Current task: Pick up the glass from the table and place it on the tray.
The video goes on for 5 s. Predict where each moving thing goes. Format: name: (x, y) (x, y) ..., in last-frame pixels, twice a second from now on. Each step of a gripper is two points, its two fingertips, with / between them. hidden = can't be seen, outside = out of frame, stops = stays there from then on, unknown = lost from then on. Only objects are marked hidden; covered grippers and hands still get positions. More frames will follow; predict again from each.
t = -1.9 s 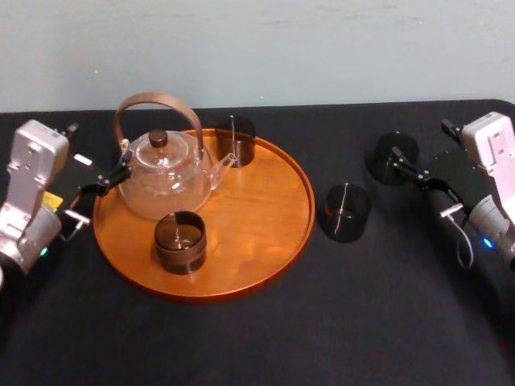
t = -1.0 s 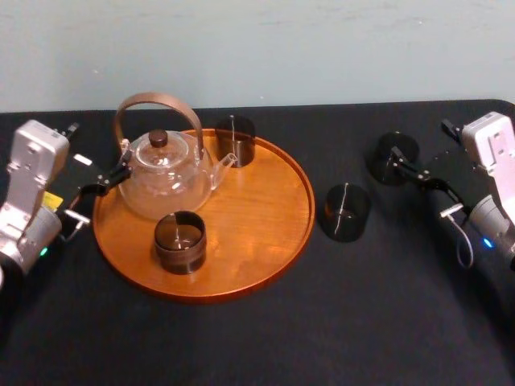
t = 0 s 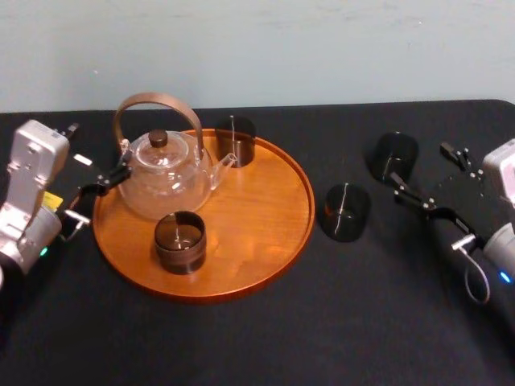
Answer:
robot's right gripper: (396, 179)/(442, 152) (375, 206)/(418, 177) (358, 220)/(399, 191) (351, 228)/(389, 199) (348, 231)/(386, 203) (341, 230)/(378, 203) (331, 224)/(366, 198) (324, 221)/(358, 195) stops

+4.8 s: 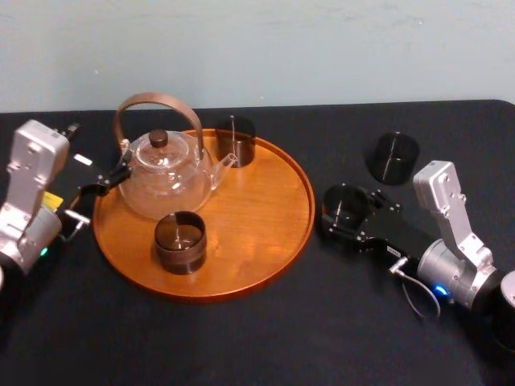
dark smoked glass: (344, 212) (344, 212) (344, 212) (344, 212) (344, 212) (344, 212) (341, 208) (327, 201) (296, 204) (265, 218) (256, 225)
robot's right gripper: (326, 220)/(357, 197) (326, 220)/(357, 197) (326, 220)/(357, 197) (326, 220)/(357, 197) (326, 220)/(357, 197) (326, 220)/(357, 197) (323, 219)/(354, 196) (311, 206)/(342, 179) (275, 214)/(305, 184) (246, 228)/(274, 197) (236, 235)/(264, 205)

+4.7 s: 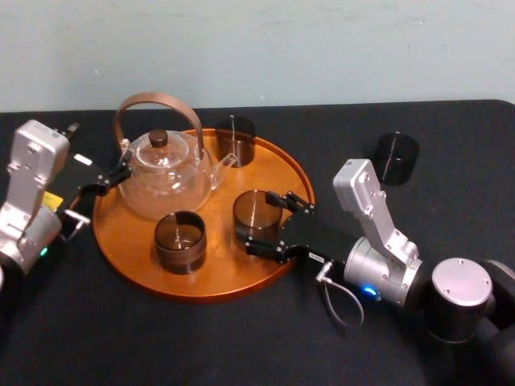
robot's right gripper: (239, 232)/(267, 201) (237, 237)/(264, 207) (236, 239)/(263, 209) (238, 241)/(267, 209) (263, 254)/(293, 223) (322, 243)/(355, 215) (399, 195)/(436, 179) (404, 181)/(442, 169) (395, 171)/(432, 160) (382, 166)/(418, 155) (375, 164)/(410, 153)

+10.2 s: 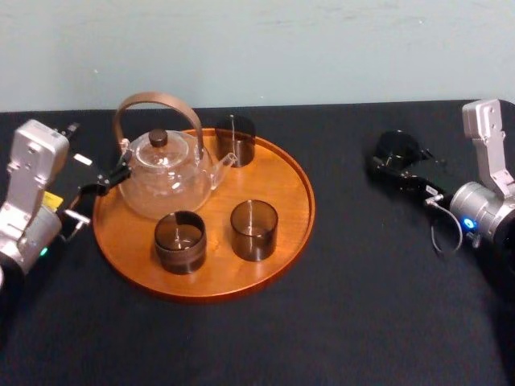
dark smoked glass: (395, 156) (362, 151) (323, 150) (296, 154) (286, 160) (283, 165) (282, 167) stops
robot's right gripper: (376, 164)/(407, 154) (346, 159)/(376, 145) (305, 161)/(334, 144) (278, 165)/(305, 147) (267, 171)/(294, 152) (265, 176)/(291, 158) (264, 179)/(289, 160) (264, 178)/(290, 159) (263, 180)/(292, 159) (275, 183)/(303, 164) (295, 193)/(323, 172)

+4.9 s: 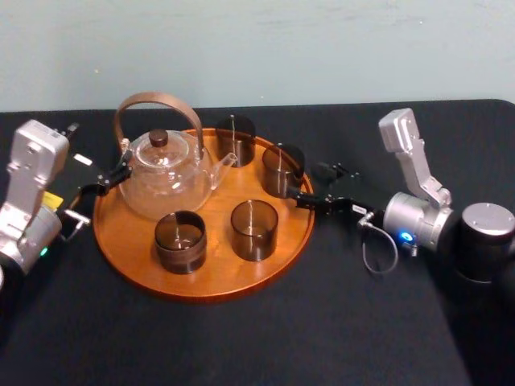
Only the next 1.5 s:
robot's right gripper: (290, 192)/(319, 172) (332, 180)/(362, 162) (386, 152)/(420, 142) (390, 150)/(424, 140)

